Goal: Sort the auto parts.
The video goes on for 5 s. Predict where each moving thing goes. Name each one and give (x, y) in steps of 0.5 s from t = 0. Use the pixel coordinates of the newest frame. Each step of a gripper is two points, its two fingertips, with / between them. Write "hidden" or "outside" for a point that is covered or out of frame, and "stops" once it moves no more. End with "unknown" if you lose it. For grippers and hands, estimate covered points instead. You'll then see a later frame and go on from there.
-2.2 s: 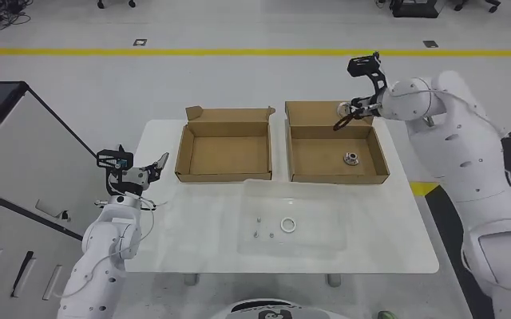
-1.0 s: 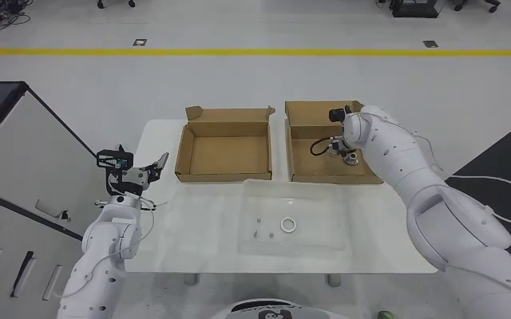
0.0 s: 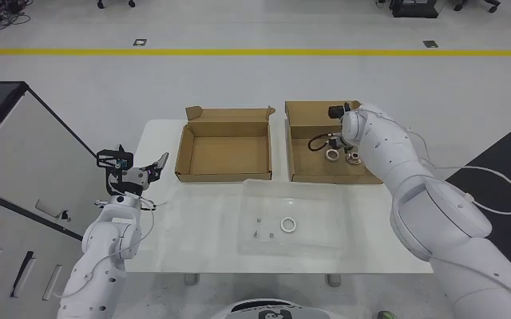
robot's right gripper: (328, 150)/(350, 150) (314, 125)/(351, 123) (305, 136)/(341, 126) (307, 192)/(338, 165) (308, 204)/(336, 172) (294, 231)/(314, 188) (287, 235)/(304, 196) (291, 228)/(299, 210) (289, 229)/(297, 212) (288, 227)/(295, 214) (289, 226)/(294, 217)

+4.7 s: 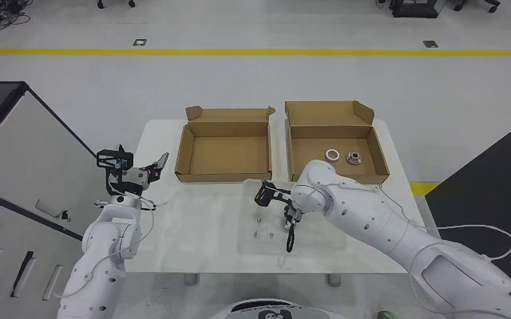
white metal ring: (287, 225) (287, 224) (295, 211) (302, 204) (306, 207) (313, 191) (323, 176) (339, 165) (344, 161) (387, 123) (347, 125)
robot's right gripper: (288, 227)/(294, 214) (291, 222)/(291, 221) (295, 206)/(295, 206) (310, 201)/(310, 200) (309, 203)/(309, 203) (304, 188)/(304, 188) (314, 181)/(314, 181) (323, 174)/(323, 175) (329, 171)/(328, 172) (379, 135)/(378, 135) (326, 134)/(325, 134)

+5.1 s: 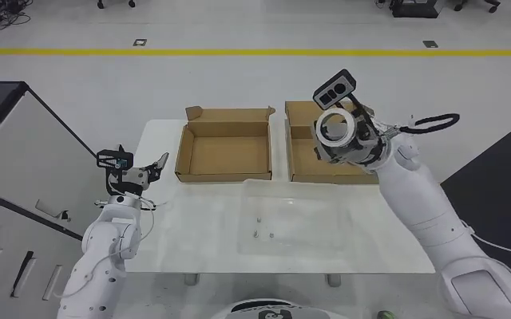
white metal ring: (335, 128) (401, 100) (364, 118) (349, 119) (339, 114) (329, 110) (329, 114) (319, 126) (315, 141) (311, 154) (311, 156)
robot's right gripper: (320, 138)/(319, 139) (385, 112)/(384, 113) (336, 132)/(335, 133) (362, 128)/(361, 128) (360, 127)/(359, 127) (321, 119)/(320, 119) (333, 120)/(333, 120) (325, 128)/(325, 129) (320, 146)/(321, 146) (318, 157)/(319, 157) (317, 159)/(318, 159)

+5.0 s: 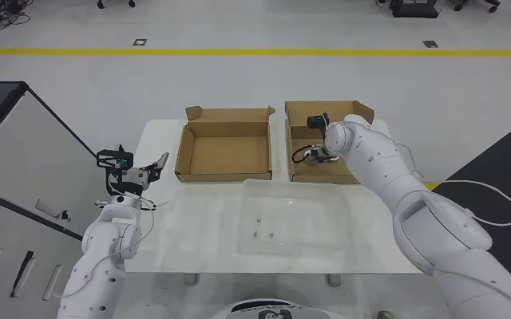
robot's left gripper: (119, 148)/(170, 155) (119, 148)/(170, 155) (119, 148)/(170, 155) (119, 148)/(170, 155) (119, 148)/(170, 155) (119, 148)/(170, 155) (157, 133)/(204, 160) (206, 152)/(236, 197) (237, 168)/(256, 221) (256, 180)/(270, 234) (260, 178)/(272, 231)
robot's right gripper: (317, 159)/(318, 159) (305, 150)/(323, 150) (301, 114)/(332, 120) (329, 135)/(332, 145) (396, 135)/(360, 153) stops

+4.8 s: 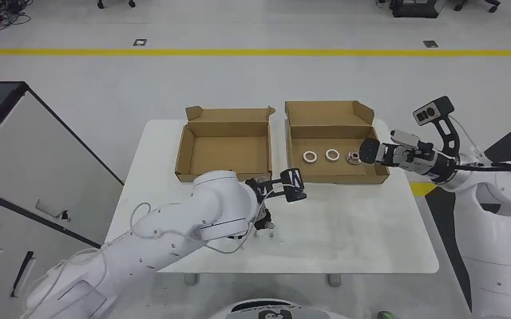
robot's left gripper: (260, 178)/(272, 231) (260, 178)/(272, 231) (268, 184)/(277, 235) (262, 192)/(270, 238) (258, 203)/(261, 232) (258, 212)/(259, 237) (260, 217)/(261, 241) (258, 220)/(259, 243) (259, 217)/(259, 241) (263, 218)/(264, 245) (259, 216)/(260, 246)

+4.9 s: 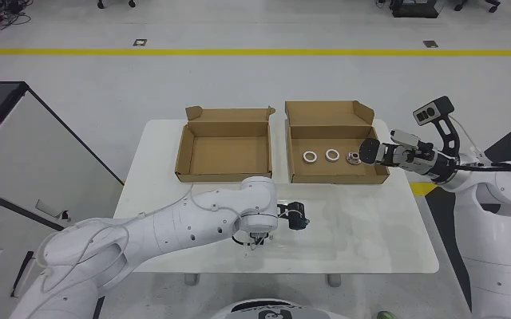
robot's left gripper: (260, 216)/(260, 247) (259, 219)/(259, 247) (260, 222)/(261, 246) (266, 223)/(266, 248) (268, 221)/(268, 246) (271, 225)/(272, 249) (272, 227)/(273, 250) (272, 230)/(272, 247) (271, 235)/(272, 244) (272, 237)/(272, 238) (275, 226)/(275, 226)

